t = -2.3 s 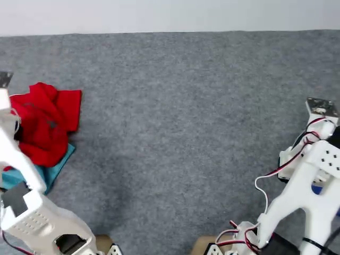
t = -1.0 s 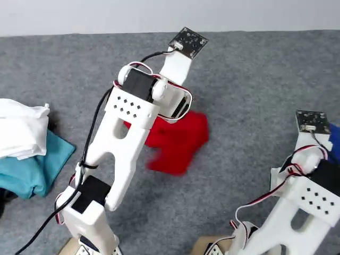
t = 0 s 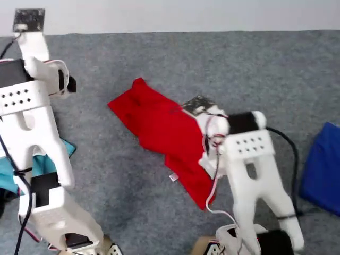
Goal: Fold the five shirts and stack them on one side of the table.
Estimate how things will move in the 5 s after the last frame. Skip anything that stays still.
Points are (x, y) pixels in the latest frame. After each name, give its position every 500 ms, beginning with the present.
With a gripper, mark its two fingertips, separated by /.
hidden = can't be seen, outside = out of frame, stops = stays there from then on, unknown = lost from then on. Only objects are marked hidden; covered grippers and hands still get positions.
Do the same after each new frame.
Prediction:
red t-shirt: (168, 138) (168, 138) (168, 138) (186, 132) (204, 127) (222, 121) (220, 120) (223, 109) (244, 109) (209, 112) (175, 116)
left gripper: (75, 89)/(66, 89) (79, 105)/(66, 105) (79, 106)/(66, 106) (86, 104)/(74, 103) (93, 102)/(82, 100) (99, 100)/(89, 98) (158, 149)/(146, 143) (103, 120)/(93, 116) (72, 120)/(61, 119) (73, 123)/(62, 122) (74, 126)/(62, 125)
right gripper: (208, 173)/(217, 171) (193, 182)/(203, 184) (193, 189)/(202, 192) (213, 155)/(220, 157) (233, 122)/(239, 121) (253, 88)/(257, 85) (252, 88)/(256, 85) (258, 47)/(263, 44) (283, 4)/(290, 1) (232, 27)/(238, 24) (178, 51)/(183, 48)

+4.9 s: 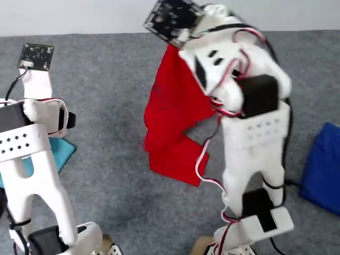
red t-shirt: (181, 114) (161, 125) (154, 130) (153, 131) (153, 131) (153, 131) (153, 131) (153, 131) (154, 132) (160, 133) (161, 134)
left gripper: (74, 125)/(62, 124) (73, 128)/(61, 126) (68, 129)/(57, 127) (69, 128)/(58, 127) (74, 127)/(62, 126) (75, 129)/(63, 127) (75, 129)/(64, 127) (79, 124)/(67, 123) (84, 117)/(73, 116) (120, 118)/(109, 116) (145, 122)/(133, 117)
right gripper: (191, 45)/(197, 43) (137, 84)/(141, 80) (128, 106)/(135, 100) (156, 129)/(165, 124) (183, 163)/(194, 164) (181, 185)/(194, 185) (182, 185)/(190, 184) (191, 175)/(195, 175) (204, 163)/(208, 163) (226, 155)/(230, 155) (232, 154)/(236, 154)

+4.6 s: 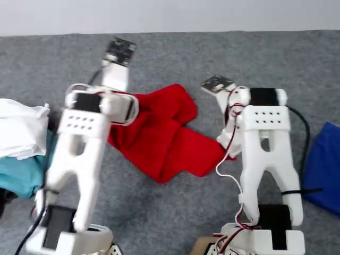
red t-shirt: (161, 134) (161, 134) (161, 134) (161, 134) (161, 134) (161, 131) (162, 126) (163, 127) (163, 129) stops
left gripper: (129, 119)/(118, 116) (149, 122)/(136, 117) (169, 126)/(155, 119) (169, 135)/(157, 122) (175, 139)/(167, 125) (171, 124)/(168, 119) (141, 103)/(138, 100) (129, 114)/(123, 108) (122, 133)/(112, 124) (115, 137)/(104, 127) (107, 131)/(96, 121)

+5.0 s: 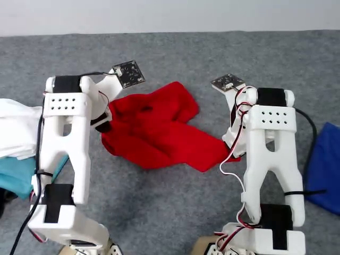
red t-shirt: (163, 130) (163, 130) (163, 130) (163, 130) (160, 124) (158, 118) (163, 116) (194, 130) (188, 155) (183, 179) (180, 176)
left gripper: (107, 131)/(96, 121) (105, 132)/(94, 122) (110, 137)/(102, 125) (113, 150)/(106, 136) (97, 119)/(90, 110) (81, 89)/(74, 84) (65, 70)/(59, 69) (52, 95)/(46, 94) (35, 114)/(28, 113) (18, 134)/(11, 132) (27, 128)/(20, 126)
right gripper: (235, 155)/(239, 155) (235, 155)/(239, 154) (235, 155)/(239, 154) (235, 155)/(239, 154) (258, 127)/(262, 126) (280, 99)/(286, 97) (305, 76)/(310, 74) (339, 69)/(339, 73) outside outside outside

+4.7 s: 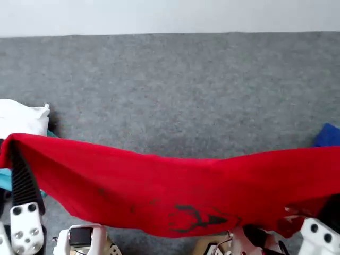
red t-shirt: (181, 189) (180, 167) (179, 146) (178, 125) (182, 108) (186, 100) (187, 109) (176, 126) (134, 130) (104, 136) (120, 137)
left gripper: (12, 141)/(4, 140) (37, 118)/(31, 117) (63, 95)/(57, 94) (88, 72)/(84, 71) (100, 49)/(95, 48) (109, 44)/(105, 42) (109, 62)/(105, 60) (99, 81)/(96, 79) (70, 47)/(66, 44) (56, 30)/(50, 27) (99, 52)/(95, 49)
right gripper: outside outside outside (268, 37)/(273, 34) (263, 20)/(267, 17) (263, 14)/(269, 11) (265, 41)/(270, 38) (272, 73)/(276, 70) (308, 70)/(314, 67) (326, 83)/(333, 78) (312, 100)/(320, 94)

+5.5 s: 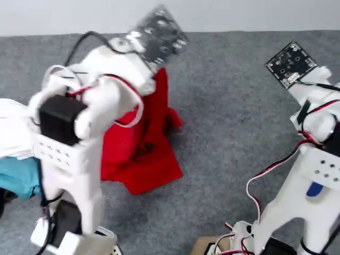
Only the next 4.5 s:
red t-shirt: (135, 138) (132, 142) (127, 147) (127, 147) (127, 147) (127, 148) (130, 147) (133, 148) (134, 151) (131, 153)
left gripper: (143, 74)/(139, 71) (73, 112)/(70, 108) (61, 136)/(57, 133) (62, 137)/(59, 134) (63, 139)/(60, 135) (64, 141)/(61, 137) (65, 141)/(62, 138) (69, 137)/(66, 133) (71, 129)/(68, 126) (61, 129)/(58, 126)
right gripper: (299, 117)/(306, 109) (238, 123)/(246, 116) (201, 141)/(208, 135) (189, 138)/(196, 130) (177, 134)/(183, 124) (165, 131)/(171, 121) (170, 122)/(173, 116) (180, 123)/(182, 119) (185, 134)/(187, 128) (171, 136)/(176, 127)

